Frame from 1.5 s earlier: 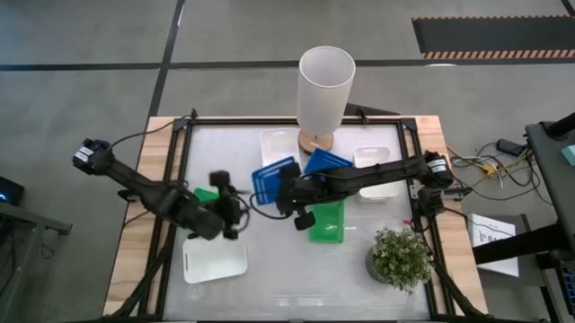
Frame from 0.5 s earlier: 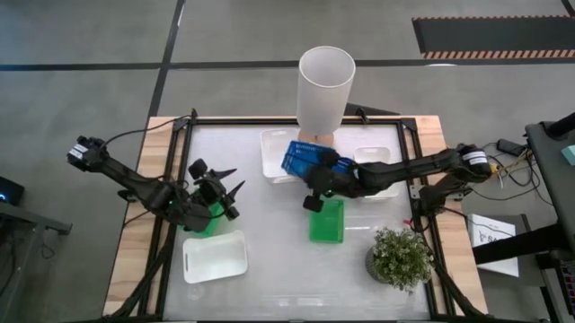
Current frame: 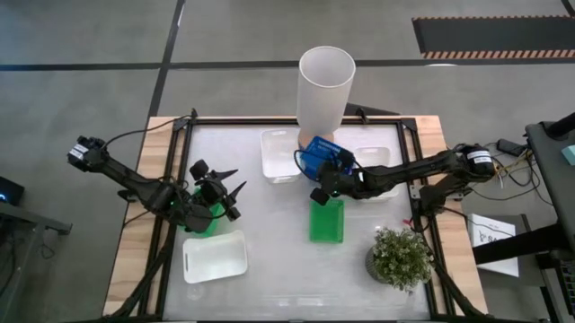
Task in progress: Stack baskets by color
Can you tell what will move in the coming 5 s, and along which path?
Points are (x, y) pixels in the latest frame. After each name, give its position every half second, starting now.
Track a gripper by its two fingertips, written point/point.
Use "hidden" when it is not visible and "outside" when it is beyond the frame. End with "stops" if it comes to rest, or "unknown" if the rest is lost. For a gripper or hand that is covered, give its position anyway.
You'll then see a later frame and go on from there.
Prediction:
white plastic basket: (215, 257) (215, 257) (215, 257) (215, 257) (216, 253) (217, 251) (217, 251) (217, 251) (218, 254) (248, 222) (256, 212)
robot's left gripper: (238, 171)/(245, 181) (239, 171)/(246, 181) (254, 204)/(257, 215) (252, 260)/(253, 271) (201, 288)/(202, 300) (205, 291)/(206, 299) (200, 273)/(201, 280) (199, 266)/(199, 275) (216, 280)/(216, 281) (258, 241)/(258, 241) (259, 230)/(264, 238)
robot's right gripper: (316, 170)/(316, 170) (317, 174)/(320, 170) (312, 183)/(315, 176) (314, 189)/(316, 182) (312, 191)/(315, 184) (312, 196)/(315, 188) stops

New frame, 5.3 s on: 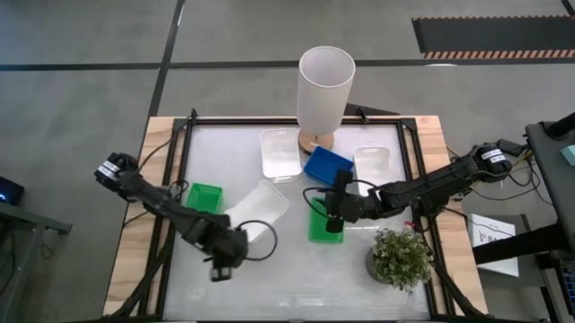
white plastic basket: (257, 212) (257, 212) (262, 210) (262, 211) (261, 211) (261, 211) (260, 210) (251, 209) (260, 213) (267, 191) (271, 159)
robot's left gripper: (230, 249)/(230, 259) (232, 230)/(232, 231) (264, 238)/(264, 238) (250, 208)/(250, 208) (237, 196)/(237, 196) (232, 203)/(232, 203) (231, 206)/(231, 206) (232, 206)/(232, 206) (231, 205)/(231, 205) (230, 201)/(230, 201) (227, 189)/(227, 189)
robot's right gripper: (315, 199)/(316, 192) (309, 195)/(309, 195) (309, 195)/(309, 195) (294, 206)/(294, 202) (260, 224)/(262, 212) (245, 236)/(248, 223) (242, 237)/(245, 226) (245, 235)/(245, 235) (262, 243)/(262, 243) (274, 223)/(274, 223) (273, 180)/(273, 180)

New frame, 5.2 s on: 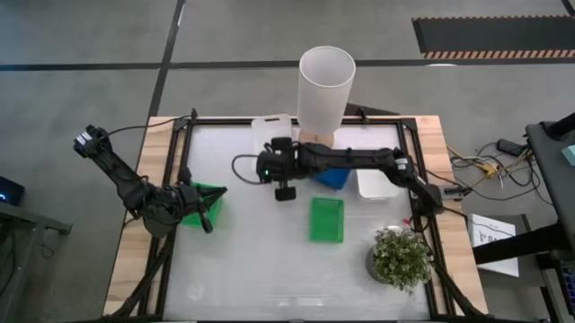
white plastic basket: (272, 145) (262, 181) (258, 210) (263, 212) stops
robot's left gripper: (226, 189)/(226, 189) (226, 187)/(226, 188) (236, 204)/(236, 204) (255, 243)/(255, 243) (259, 246)/(259, 246) (261, 238)/(263, 249) (277, 228)/(280, 239) (281, 210)/(287, 218) (277, 209)/(283, 211) (285, 211)/(291, 213) (284, 214)/(290, 216)
robot's right gripper: (274, 169)/(274, 169) (273, 190)/(273, 190) (267, 236)/(267, 236) (267, 239)/(267, 239) (281, 242)/(279, 233) (304, 230)/(302, 223) (313, 215)/(312, 209) (315, 213)/(314, 208) (319, 206)/(319, 202) stops

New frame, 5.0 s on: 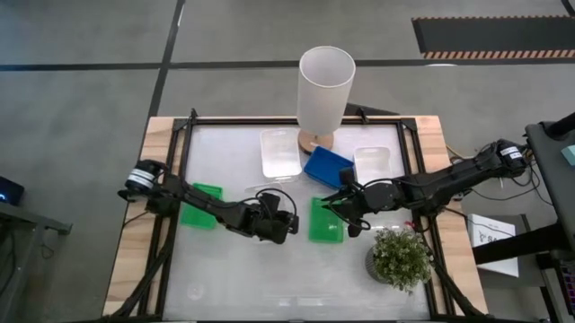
white plastic basket: (266, 212) (264, 218) (264, 229) (264, 230) (263, 230) (260, 230) (259, 229) (259, 229) (259, 229) (260, 226) (268, 227)
robot's left gripper: (284, 214)/(290, 216) (281, 237)/(281, 237) (258, 254)/(258, 257) (260, 264)/(261, 270) (222, 248)/(222, 248) (286, 233)/(286, 233) (292, 232)/(292, 232) (290, 233)/(290, 233) (286, 232)/(289, 234) (285, 229)/(289, 232) (284, 243)/(284, 243)

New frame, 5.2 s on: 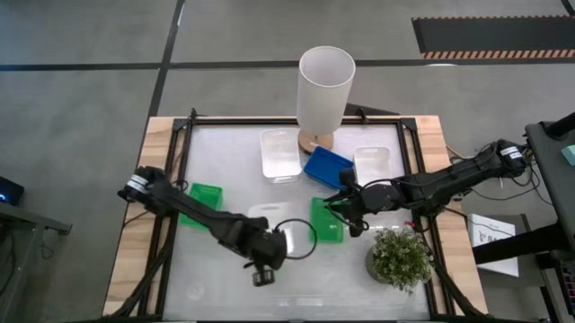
white plastic basket: (270, 231) (275, 180) (277, 151) (279, 146) (279, 147) (279, 147) (279, 148) (279, 150) stops
robot's left gripper: (273, 255)/(273, 255) (272, 215)/(272, 216) (275, 171)/(275, 171) (280, 164)/(280, 164) (282, 166)/(282, 166) (281, 165)/(281, 165) (281, 166)/(281, 166) (280, 164)/(281, 169) (284, 173)/(285, 179) (289, 208)/(289, 210) (270, 202)/(270, 204)
robot's right gripper: (323, 206)/(323, 202) (333, 207)/(332, 203) (350, 201)/(350, 196) (361, 195)/(360, 191) (361, 195)/(360, 191) (361, 195)/(360, 191) (361, 195)/(360, 191) (361, 195)/(360, 191) (361, 196)/(360, 191) (357, 196)/(356, 192) (334, 206)/(334, 203)

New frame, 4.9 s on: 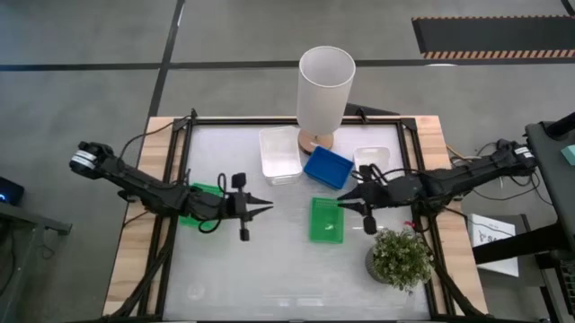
green plastic basket: (326, 220) (326, 220) (326, 220) (322, 221) (302, 229) (286, 248) (285, 248) (285, 247) (282, 242) (258, 220) (234, 198)
robot's left gripper: (273, 203)/(273, 205) (267, 203)/(267, 204) (267, 206)/(267, 208) (265, 217)/(265, 218) (268, 227)/(268, 230) (283, 238)/(280, 251) (284, 246)/(281, 257) (282, 254)/(281, 257) (281, 256)/(281, 256) (273, 242)/(273, 242) (244, 210)/(244, 210)
robot's right gripper: (337, 204)/(337, 200) (333, 213)/(333, 210) (325, 251)/(323, 241) (320, 244)/(319, 239) (306, 253)/(306, 253) (306, 260)/(306, 260) (305, 260)/(305, 260) (305, 259)/(305, 259) (306, 257)/(303, 255) (307, 232)/(301, 224) (314, 219)/(309, 212)

